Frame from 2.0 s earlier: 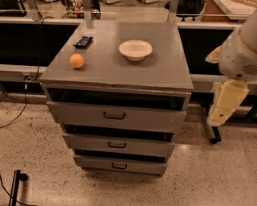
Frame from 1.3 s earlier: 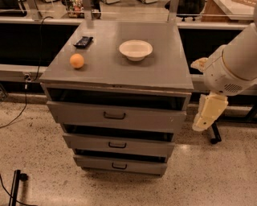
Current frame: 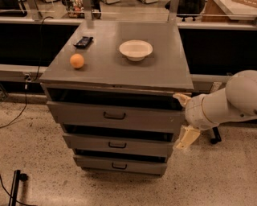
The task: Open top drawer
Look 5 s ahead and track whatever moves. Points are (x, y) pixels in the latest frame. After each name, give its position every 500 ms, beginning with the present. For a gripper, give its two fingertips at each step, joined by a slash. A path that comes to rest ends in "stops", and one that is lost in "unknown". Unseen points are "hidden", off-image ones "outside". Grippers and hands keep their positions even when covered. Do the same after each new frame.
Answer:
grey drawer with black handle: (116, 112) (116, 112) (116, 112) (116, 112) (116, 112) (116, 112) (115, 115) (114, 120) (112, 124) stops
robot gripper with yellowish fingers: (173, 95)/(178, 148) (169, 97)/(173, 149) (160, 100)/(164, 150) (153, 103)/(158, 149) (153, 103)/(157, 145) (152, 105)/(154, 138) (150, 112)/(153, 139) (148, 120)/(152, 147) (145, 129)/(152, 155) (145, 114)/(156, 162) (144, 110)/(157, 157)

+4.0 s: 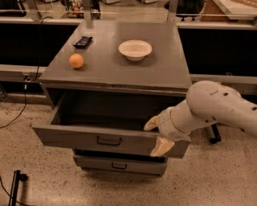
robot gripper with yellowish fingers: (145, 129)/(152, 155) (145, 114)/(156, 162) (144, 110)/(157, 157) (146, 113)/(156, 144) (152, 118)/(153, 125) (153, 120)/(154, 123) (152, 123)/(153, 126) (150, 127)/(151, 129) (146, 128)/(148, 131) (142, 130)/(144, 133) (138, 132)/(140, 134)

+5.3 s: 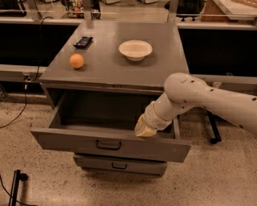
grey drawer with black handle: (112, 126) (112, 127) (112, 128) (112, 128) (111, 129) (111, 131) (110, 136) (109, 138) stops
robot gripper with yellowish fingers: (135, 133)/(137, 136) (135, 133)/(137, 136) (134, 134)/(136, 137) (131, 135)/(133, 138) (127, 137)/(130, 139) (124, 141)/(126, 143) (122, 149)/(124, 152) (120, 152)/(123, 154) (120, 147)/(123, 149) (120, 132)/(122, 135) (119, 125)/(122, 132)

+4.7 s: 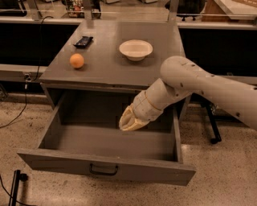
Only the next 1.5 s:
robot gripper with yellowish fingers: (120, 127)/(122, 130) (118, 124)/(123, 134) (117, 121)/(124, 138) (116, 119)/(125, 140)

